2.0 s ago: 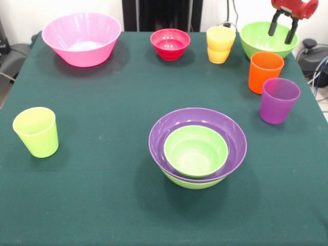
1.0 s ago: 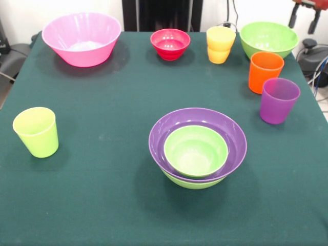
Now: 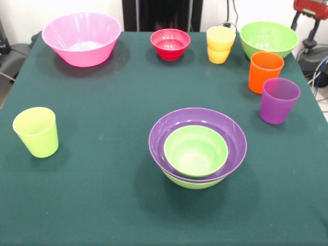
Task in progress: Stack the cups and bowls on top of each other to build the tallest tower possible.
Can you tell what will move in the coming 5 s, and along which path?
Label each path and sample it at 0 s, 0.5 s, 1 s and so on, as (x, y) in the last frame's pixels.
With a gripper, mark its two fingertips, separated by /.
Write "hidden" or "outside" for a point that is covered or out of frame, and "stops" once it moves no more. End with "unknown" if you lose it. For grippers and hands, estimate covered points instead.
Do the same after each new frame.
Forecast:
large green bowl: (269, 42) (263, 45) (262, 45) (262, 45) (262, 45) (262, 45) (262, 45) (262, 45) (262, 45) (263, 43) (265, 39)
gripper: (308, 41)/(294, 36) (298, 50)/(285, 45) (295, 52)/(282, 47) (309, 44)/(295, 40) (324, 32)/(310, 28) (327, 25)/(312, 20) (310, 33)/(296, 27) (293, 40)/(279, 34) (289, 44)/(275, 39) (283, 51)/(270, 45) (280, 59)/(266, 54)

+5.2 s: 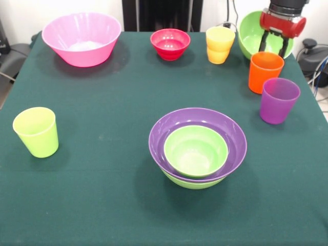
large green bowl: (266, 37) (259, 35) (256, 41) (256, 41) (256, 41) (256, 41) (256, 41) (255, 41) (253, 40) (248, 36) (246, 36)
yellow cup: (220, 45) (219, 45) (216, 44) (216, 44) (216, 44) (216, 44) (216, 44) (216, 44) (215, 43) (212, 41) (210, 40)
gripper: (278, 61)/(264, 55) (278, 61)/(265, 55) (296, 46)/(281, 41) (307, 36)/(292, 31) (304, 38)/(288, 33) (294, 44)/(279, 38) (288, 47)/(274, 42) (280, 52)/(267, 46) (274, 57)/(261, 51) (268, 59)/(255, 54) (262, 57)/(256, 54)

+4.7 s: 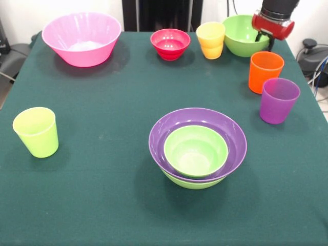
large green bowl: (247, 36) (246, 36) (247, 34) (259, 26) (269, 18) (278, 8) (293, 3) (302, 10) (292, 28) (282, 39) (283, 33)
gripper: (264, 57)/(258, 54) (262, 57)/(256, 54) (267, 45)/(265, 44) (280, 32)/(280, 32) (292, 26)/(292, 26) (301, 15)/(301, 15) (323, 6)/(323, 6) outside (322, 41)/(322, 41) (315, 50)/(315, 50) (318, 37)/(318, 37)

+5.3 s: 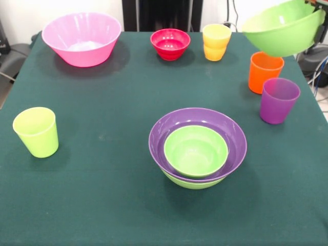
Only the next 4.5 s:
large green bowl: (283, 28) (263, 44) (241, 63) (238, 73) (244, 73) (238, 69) (230, 68) (222, 76) (217, 85) (210, 96)
gripper: (317, 40)/(317, 40) (297, 58)/(297, 58) (276, 77)/(276, 77) (274, 91)/(274, 91) (284, 88)/(284, 88) (279, 83)/(279, 83) (275, 82)/(275, 82) (270, 91)/(270, 91) (267, 100)/(267, 100) (261, 113)/(261, 113)

